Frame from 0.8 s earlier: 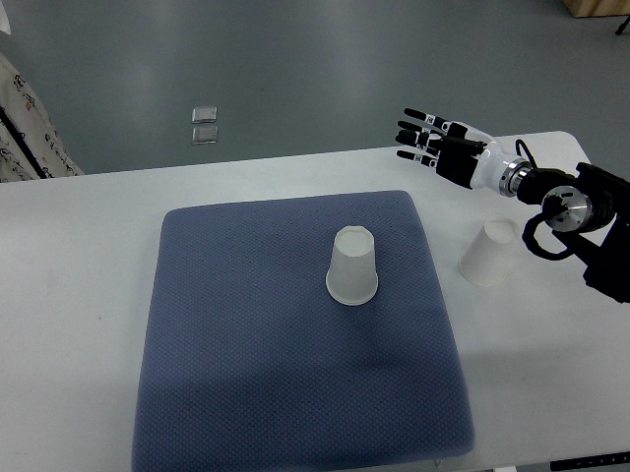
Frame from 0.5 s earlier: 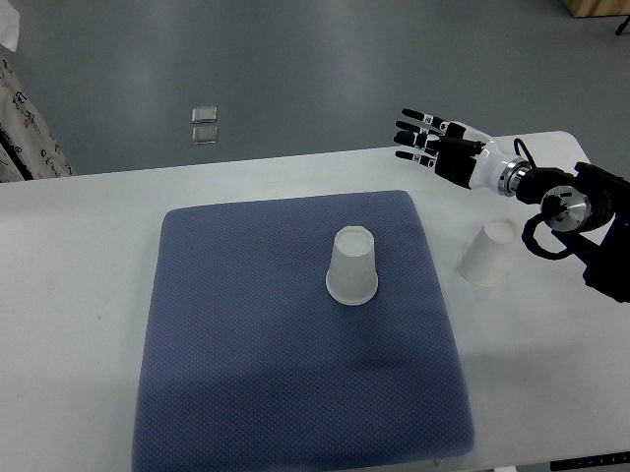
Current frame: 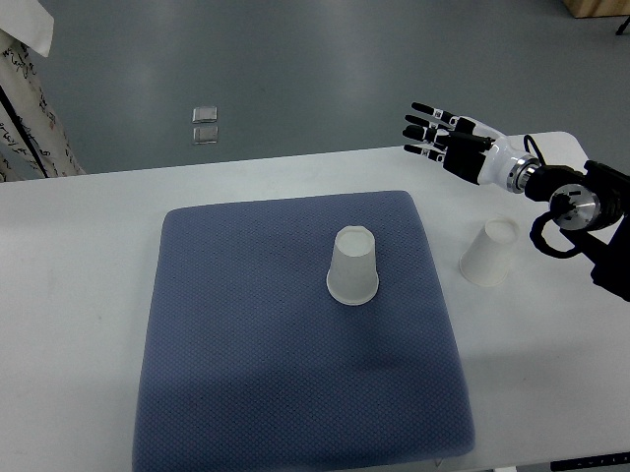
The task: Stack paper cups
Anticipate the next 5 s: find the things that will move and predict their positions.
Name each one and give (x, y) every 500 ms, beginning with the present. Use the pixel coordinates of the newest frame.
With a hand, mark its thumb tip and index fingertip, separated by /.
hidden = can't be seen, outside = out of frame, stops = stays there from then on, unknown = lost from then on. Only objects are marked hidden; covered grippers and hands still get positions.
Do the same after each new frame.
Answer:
white paper cup: (489, 253) (489, 253) (489, 253) (489, 253) (489, 253) (489, 253) (488, 253) (480, 223) (428, 186) (381, 178) (369, 190)
black and white robot hand: (407, 129)/(411, 105) (447, 166)/(435, 125) (488, 203)/(459, 146) (511, 239)/(474, 186) (503, 259)/(465, 205) (498, 267)/(463, 225) (495, 263)/(469, 238) (484, 235)/(461, 212) (436, 197)/(407, 174) (390, 191)/(357, 168) (378, 202)/(345, 180)

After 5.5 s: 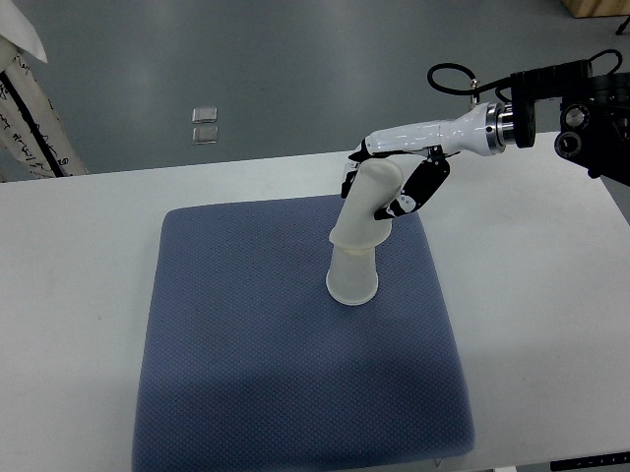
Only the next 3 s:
white paper cup: (365, 205) (363, 208) (363, 212) (361, 218) (357, 240) (353, 258) (353, 258)
black and white robot hand: (375, 216)/(343, 196) (374, 220)/(340, 200) (378, 225)/(335, 200) (379, 232)/(331, 204) (382, 233)/(327, 191) (380, 193)/(337, 135) (373, 138)/(356, 77)

